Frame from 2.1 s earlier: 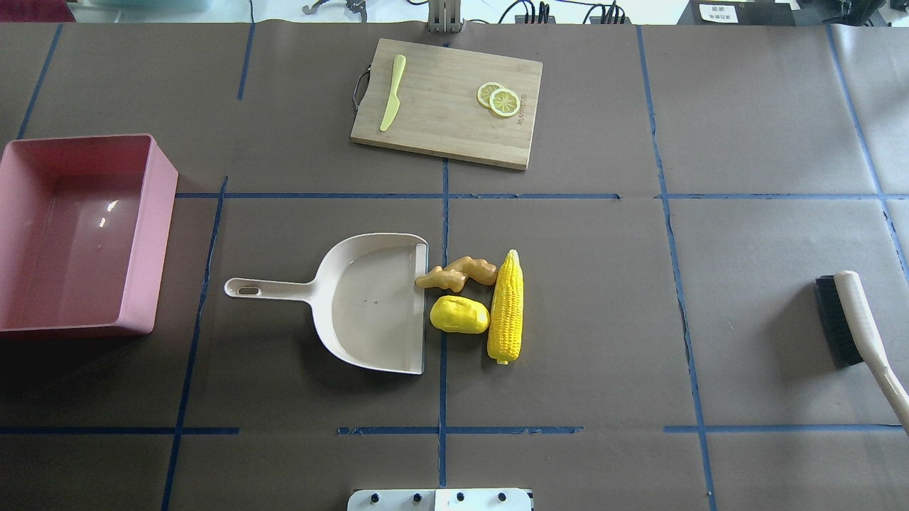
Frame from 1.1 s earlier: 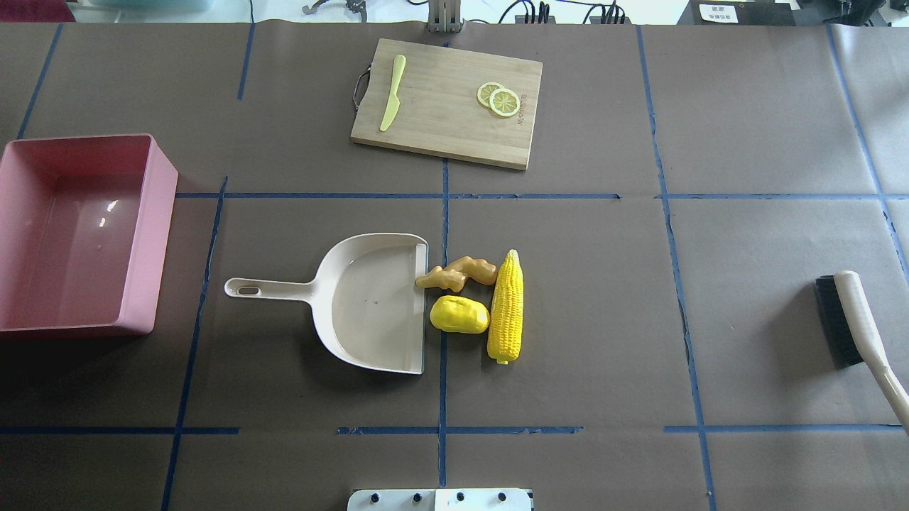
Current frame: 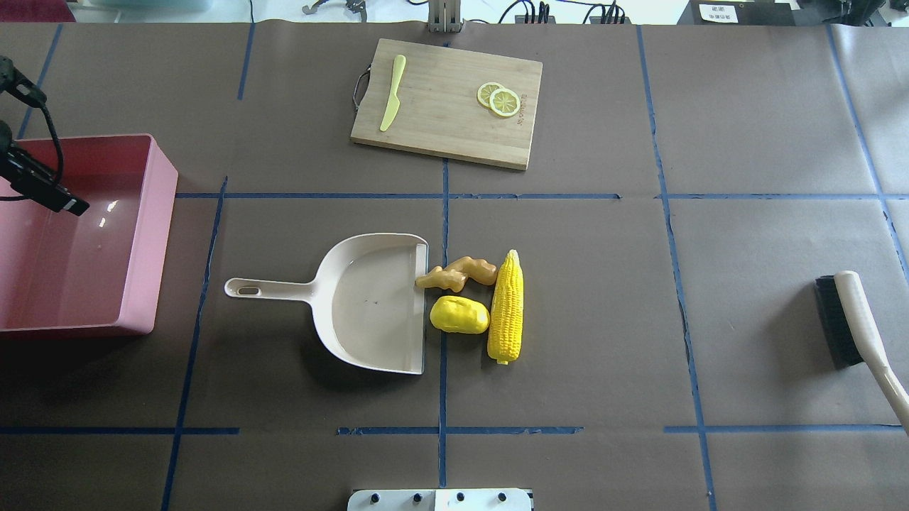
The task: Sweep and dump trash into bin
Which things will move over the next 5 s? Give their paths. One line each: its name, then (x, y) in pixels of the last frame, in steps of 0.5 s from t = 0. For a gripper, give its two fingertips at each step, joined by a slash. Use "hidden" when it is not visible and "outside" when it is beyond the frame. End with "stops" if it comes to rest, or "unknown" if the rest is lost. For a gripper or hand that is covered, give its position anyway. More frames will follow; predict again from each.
beige hand brush with black bristles: (862, 342) (862, 342) (862, 342) (862, 342) (862, 342) (862, 342) (857, 343) (827, 337) (773, 328) (708, 326) (653, 329)
robot's left gripper: (49, 179)/(81, 210) (132, 193)/(151, 234) (174, 207)/(180, 256) (191, 214)/(195, 263) (204, 220)/(208, 270) (212, 223)/(217, 273) (224, 238)/(228, 288) (248, 255)/(249, 306) (268, 257)/(264, 309) (273, 268)/(268, 318) (269, 275)/(266, 316)
robot's right gripper: outside outside outside (899, 362)/outside (875, 382)/outside (850, 393)/(901, 387) (853, 398)/(889, 393) (830, 392)/(844, 389) (779, 372)/(792, 368) (708, 371)/(722, 370) (643, 373)/(658, 372)

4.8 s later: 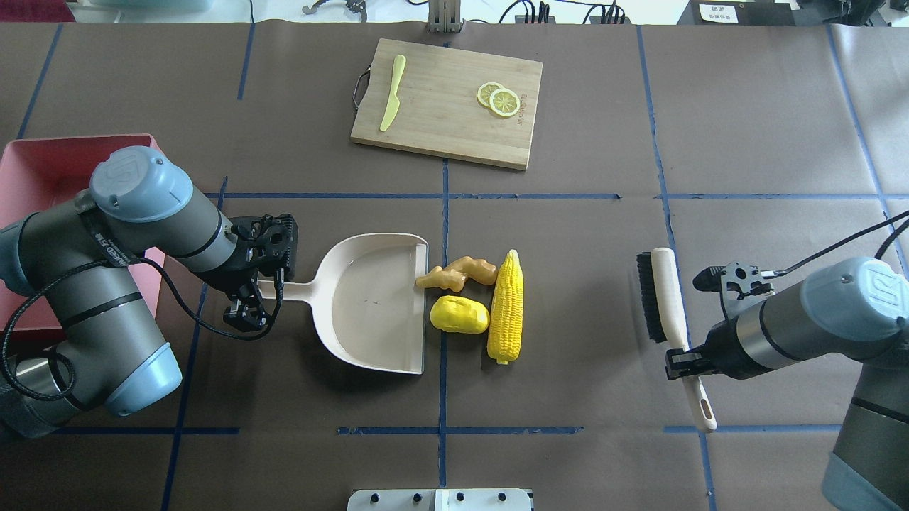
beige dustpan: (355, 301) (354, 292) (353, 289) (352, 287) (351, 284) (353, 283) (356, 280) stops
beige hand brush with black bristles: (673, 325) (630, 334) (597, 339) (565, 345) (533, 350) (500, 347) (470, 340) (443, 328) (426, 314) (422, 306) (422, 304)
yellow corn cob: (506, 308) (506, 308) (502, 308) (498, 308) (494, 308) (467, 305) (441, 300) (411, 293) (397, 288) stops
brown ginger root: (457, 274) (456, 273) (451, 273) (446, 273) (440, 273) (416, 268) (392, 265) (367, 265) (358, 265) stops
yellow toy potato: (459, 315) (459, 315) (456, 315) (453, 315) (450, 315) (429, 310) (407, 305) (379, 306) (366, 308) stops
robot's left gripper: (271, 274)/(267, 322) (269, 284)/(267, 304) (265, 281)/(265, 299) (264, 278)/(263, 296) (266, 278)/(265, 297) (266, 278)/(265, 297) (270, 272)/(270, 291) (271, 272)/(271, 290) (271, 272)/(271, 290) (272, 272)/(272, 291) (276, 280)/(278, 298)
robot's right gripper: (667, 374)/(681, 373) (624, 379)/(639, 379) (578, 392)/(594, 392) (559, 403)/(575, 402) (523, 397)/(539, 396) (488, 389)/(504, 388) (456, 381)/(472, 380) (432, 369)/(448, 369) (413, 350)/(429, 351) (407, 340)/(423, 341) (408, 339)/(424, 341)

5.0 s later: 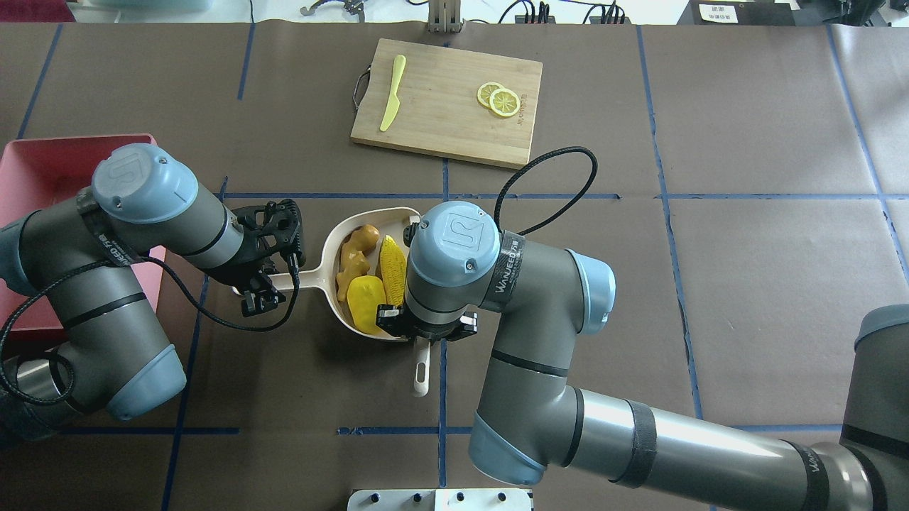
beige dustpan: (361, 274) (368, 270) (375, 263) (368, 224) (290, 163) (166, 154) (69, 172) (37, 185) (17, 198) (3, 201) (5, 180)
beige hand brush with black bristles: (422, 304) (437, 295) (479, 283) (564, 265) (633, 261) (684, 260) (704, 265) (714, 267) (722, 270) stops
yellow corn cob: (396, 284) (405, 282) (416, 275) (408, 237) (336, 174) (223, 165) (125, 185) (79, 202) (43, 217) (39, 230) (102, 240)
brown ginger root: (355, 260) (362, 256) (367, 250) (355, 214) (276, 159) (158, 147) (58, 163) hidden hidden hidden (60, 267)
yellow toy potato: (366, 304) (374, 300) (383, 292) (374, 257) (303, 197) (181, 189) (78, 209) hidden hidden hidden (92, 301)
robot's left gripper: (277, 281)/(278, 299) (282, 280)/(284, 298) (290, 276)/(292, 294) (279, 248)/(283, 266) (198, 197)/(204, 214) (63, 182)/(67, 200) outside outside outside outside outside
robot's right gripper: (409, 339)/(425, 340) (422, 331)/(438, 333) (464, 323)/(481, 325) (542, 312)/(560, 315) (610, 312)/(627, 315) (666, 311)/(684, 312) (691, 317)/(708, 318) (701, 320)/(718, 320) (711, 323)/(729, 323) stops

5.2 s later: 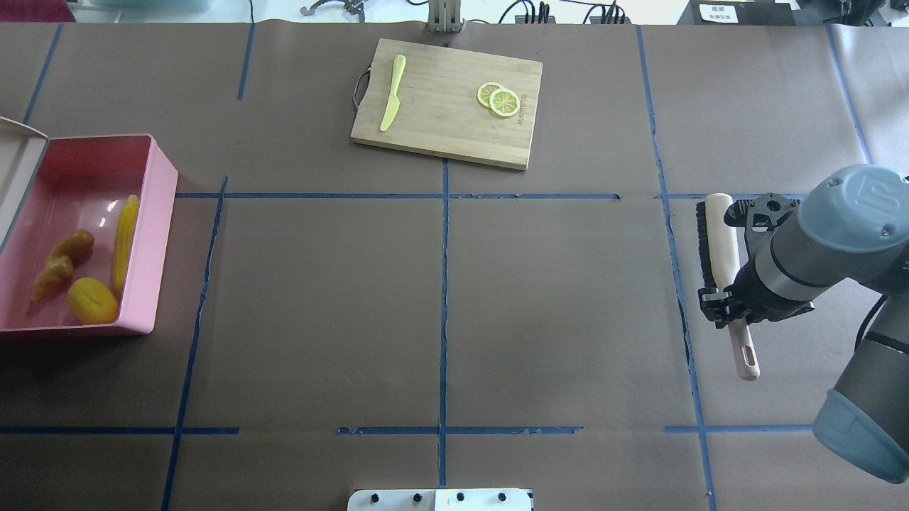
beige dustpan: (6, 173) (10, 165) (34, 134) (167, 163) (250, 202) (288, 217) (314, 250) (335, 280) (344, 297) stops
robot's left gripper: outside outside outside (67, 148)/(63, 169) (161, 189)/(158, 209) (189, 202)/(188, 222) (223, 234)/(221, 253) (245, 263)/(243, 282) (257, 281)/(254, 300) (258, 267)/(255, 293) (258, 249)/(252, 305)

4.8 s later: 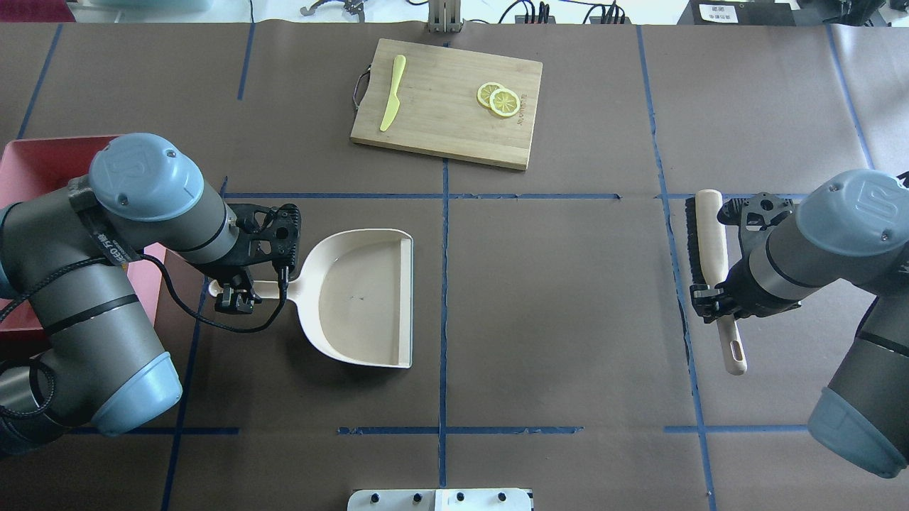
beige hand brush with black bristles: (712, 268) (739, 280) (763, 288) (782, 289) (801, 289) (815, 295) (814, 302) stops
robot's left gripper: (258, 260)/(254, 299) (250, 235)/(247, 292) (190, 204)/(197, 263) (156, 192)/(169, 250) (147, 186)/(162, 243) (145, 184)/(161, 241) (133, 177)/(150, 234) (80, 160)/(109, 212) (9, 151)/(49, 193) outside outside
robot's right gripper: (700, 318)/(717, 318) (715, 326)/(732, 325) (764, 339)/(780, 337) (807, 337)/(823, 335) (816, 336)/(832, 334) (814, 334)/(838, 332) (806, 322)/(857, 317) (844, 290)/(901, 286) outside outside outside

